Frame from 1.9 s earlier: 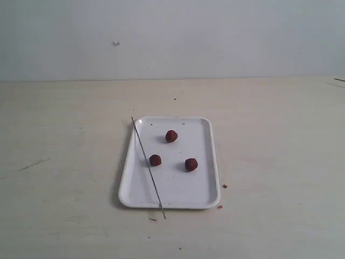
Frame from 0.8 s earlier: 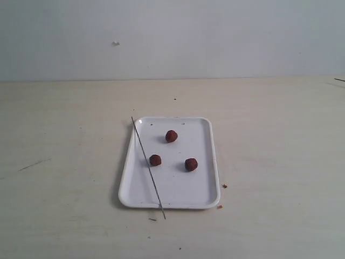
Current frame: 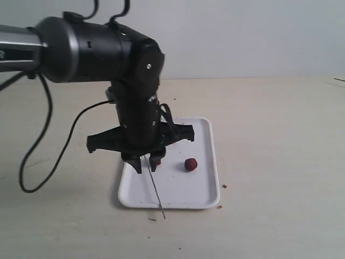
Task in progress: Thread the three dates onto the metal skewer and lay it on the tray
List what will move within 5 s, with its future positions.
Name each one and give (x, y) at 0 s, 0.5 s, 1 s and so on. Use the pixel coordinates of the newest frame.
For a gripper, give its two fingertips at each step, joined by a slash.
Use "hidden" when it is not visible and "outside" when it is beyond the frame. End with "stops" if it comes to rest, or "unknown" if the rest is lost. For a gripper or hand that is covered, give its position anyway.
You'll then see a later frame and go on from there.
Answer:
thin metal skewer: (149, 168) (149, 168) (149, 167) (151, 164) (146, 146) (137, 116) (106, 138) (70, 188) (80, 182) (84, 179) (80, 180)
dark red date: (155, 160) hidden hidden hidden hidden (168, 158) stops
robot's left gripper: (140, 170)/(154, 169) (147, 182)/(170, 178) (150, 188)/(173, 183) (154, 190)/(171, 187) (160, 188)/(162, 188) (127, 146)/(129, 146) (98, 145)/(99, 146) (26, 213)/(27, 215) (31, 203)/(31, 205) (33, 202)/(33, 204) (28, 205)/(29, 207)
robot's right gripper: outside outside outside outside outside outside outside outside outside outside (334, 95)/(335, 95)

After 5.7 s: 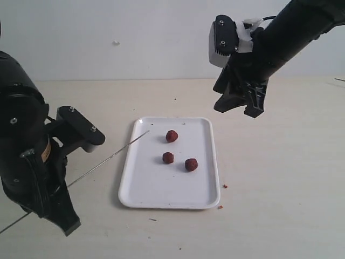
thin metal skewer: (73, 182) (77, 190) (80, 198) (82, 201) (82, 202) (82, 202) (82, 202) (90, 202) (99, 201) (106, 201) (108, 199)
robot's left gripper: (48, 207)/(49, 208) (57, 214)/(57, 216) (46, 223)/(46, 224) (50, 220)/(51, 222) (51, 221)/(51, 223) (51, 221)/(51, 223) (51, 222)/(51, 223) (51, 222)/(51, 223) (61, 218)/(61, 220) (78, 217)/(78, 218) (81, 214)/(81, 216)
robot's right gripper: (217, 110)/(216, 90) (212, 147)/(201, 124) (203, 160)/(189, 139) (202, 164)/(188, 143) (197, 166)/(184, 145) (199, 169)/(185, 148) (199, 173)/(185, 153) (198, 175)/(186, 158) (197, 174)/(188, 161) stops

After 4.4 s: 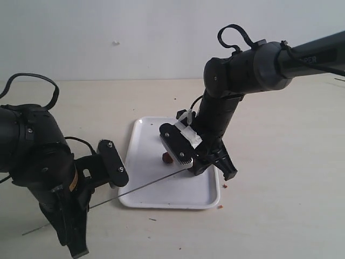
thin metal skewer: (106, 201) (107, 199) (109, 198) (109, 197) (109, 195) (115, 191) (116, 190) (118, 189) (121, 187) (116, 189) (121, 186)
dark red date: (193, 166) (194, 165) (196, 164) (198, 159) (199, 158) (202, 160) (203, 159) (204, 156) (205, 157) (201, 156) (201, 156)
robot's left gripper: (78, 218)/(78, 220) (79, 215)/(80, 217) (81, 214)/(82, 215) (81, 213)/(82, 214) (81, 209)/(81, 211) (87, 206)/(87, 207) (87, 206)/(87, 207) (89, 204)/(90, 206) (93, 202)/(94, 203) (87, 205)/(87, 207) (90, 204)/(90, 205)
robot's right gripper: (198, 173)/(188, 160) (198, 174)/(189, 161) (203, 172)/(194, 159) (203, 166)/(194, 153) (204, 164)/(194, 151) (206, 167)/(197, 154) (207, 165)/(197, 152) (211, 162)/(201, 149) (211, 164)/(201, 151) (207, 163)/(197, 150) (207, 163)/(197, 150)

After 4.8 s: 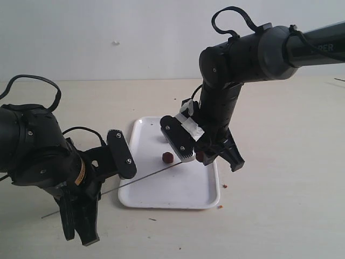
thin metal skewer: (121, 186) (121, 186) (119, 187) (119, 189) (120, 190) (125, 188) (137, 179) (148, 170) (147, 162) (137, 136) (109, 104)
dark red date: (201, 156) (201, 156) (201, 156) (201, 156) (198, 158) (194, 159) (192, 158) (189, 154) (184, 142) (170, 110) (134, 72)
robot's left gripper: (93, 202)/(94, 203) (91, 203)/(92, 204) (88, 205)/(89, 206) (93, 202)/(93, 204) (95, 207)/(95, 208) (97, 206)/(97, 207) (113, 194)/(113, 196) (128, 185)/(129, 186) (130, 183)/(130, 184) (119, 157)/(120, 158) (109, 131)/(110, 132)
robot's right gripper: (207, 163)/(197, 150) (207, 163)/(197, 150) (207, 162)/(198, 151) (207, 162)/(198, 151) (205, 163)/(196, 151) (200, 166)/(191, 154) (197, 166)/(188, 154) (194, 166)/(183, 147) (194, 161)/(179, 129) (202, 116)/(201, 80) (196, 89)/(212, 60)

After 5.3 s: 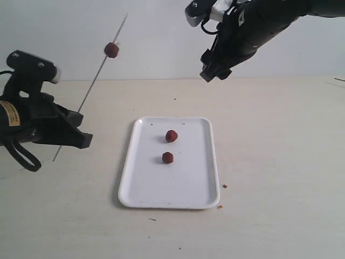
thin metal skewer: (91, 87) (73, 120) (72, 123) (72, 122) (72, 122) (72, 122) (72, 122) (68, 128) (81, 139) (102, 144) (113, 133)
dark red date: (112, 50) (99, 87) (98, 90) (99, 90) (99, 90) (99, 90) (99, 90) (94, 94) (110, 105) (134, 108) (141, 100)
dark red date: (171, 136) (171, 136) (171, 136) (171, 136) hidden hidden hidden (164, 107) hidden hidden hidden
robot's left gripper: (83, 119)/(84, 119) (60, 145)/(62, 145) (58, 148)/(59, 148) (59, 147)/(60, 148) (59, 147)/(60, 148) (59, 147)/(60, 148) (59, 147)/(60, 148) (57, 149)/(59, 150) (66, 164)/(68, 165) (86, 167)/(87, 168) (96, 161)/(97, 162)
robot's right gripper: (205, 72)/(228, 46) (207, 129)/(204, 99) (187, 136)/(177, 111) (182, 147)/(169, 125) (180, 145)/(169, 125) (176, 144)/(166, 124) (174, 141)/(168, 129) (167, 116)/(169, 104) (157, 86)/(165, 84) (156, 51)/(162, 56) (162, 48)/(168, 54)

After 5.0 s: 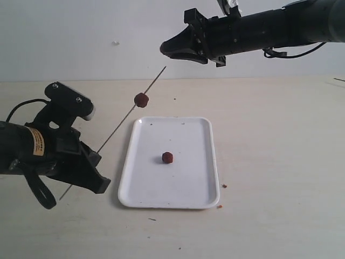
thin metal skewer: (113, 133) (115, 126) (112, 123) stops
dark red date: (141, 100) (142, 93) (138, 89) stops
robot's left gripper: (96, 161)/(97, 162) (100, 155)/(101, 156) (98, 152)/(99, 153) stops

